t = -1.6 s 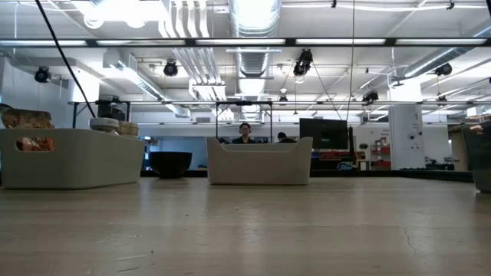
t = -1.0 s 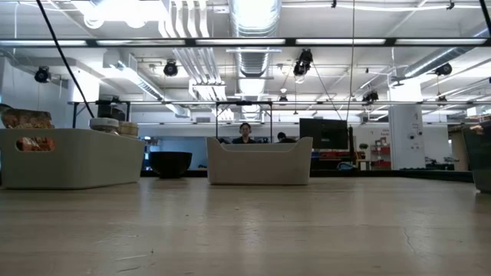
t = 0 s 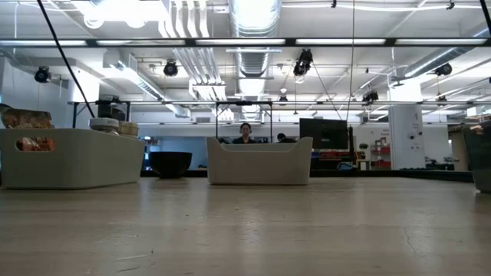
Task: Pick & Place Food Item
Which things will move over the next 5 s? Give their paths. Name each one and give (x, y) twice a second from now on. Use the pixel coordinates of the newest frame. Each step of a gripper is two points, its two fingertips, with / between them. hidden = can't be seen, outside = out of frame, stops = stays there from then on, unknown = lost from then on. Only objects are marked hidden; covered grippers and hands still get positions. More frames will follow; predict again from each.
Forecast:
clear jar with brown contents: hidden hidden hidden hidden hidden hidden hidden (162, 5) (123, 37) (77, 70) (63, 84)
robot's left gripper: outside outside outside outside outside outside outside (168, 12)/outside (113, 38)/(118, 26) (59, 75)/(64, 74) (41, 78)/(48, 74)
robot's right gripper: outside outside outside outside outside outside outside outside outside outside (230, 0)/(230, 0)

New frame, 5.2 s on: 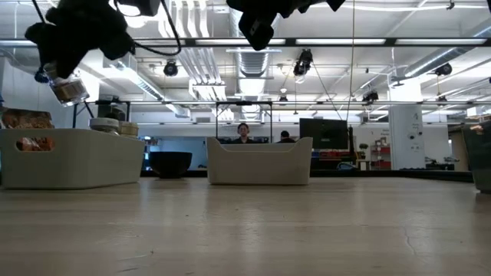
clear jar with brown contents: (66, 85) (54, 108) (43, 121) (38, 128) (38, 133) (39, 137) (39, 138) hidden hidden hidden hidden
robot's left gripper: (47, 80)/(58, 77) (22, 105)/(36, 104) (29, 116)/(43, 113) (17, 122)/(31, 119) (13, 131)/(25, 129) (25, 133)/(35, 132) (24, 133)/(34, 132) (24, 135)/(38, 134) (27, 132)/(40, 129) (90, 109)/(104, 95) (116, 69)/(118, 66)

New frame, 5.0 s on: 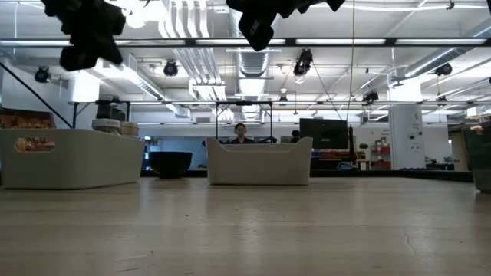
robot's left gripper: (116, 69)/(118, 66) (147, 17)/(147, 14) outside (139, 27)/(138, 25) (138, 60)/(137, 58) (133, 86)/(132, 84) (132, 90)/(130, 89) (137, 81)/(136, 80) (138, 77)/(137, 76) (127, 120)/(126, 120) (125, 125)/(123, 125)
robot's right gripper: (230, 1)/(230, 1) (229, 5)/(229, 5) outside outside outside outside (450, 21)/(450, 21) (418, 59)/(417, 59) (404, 76)/(404, 76) stops

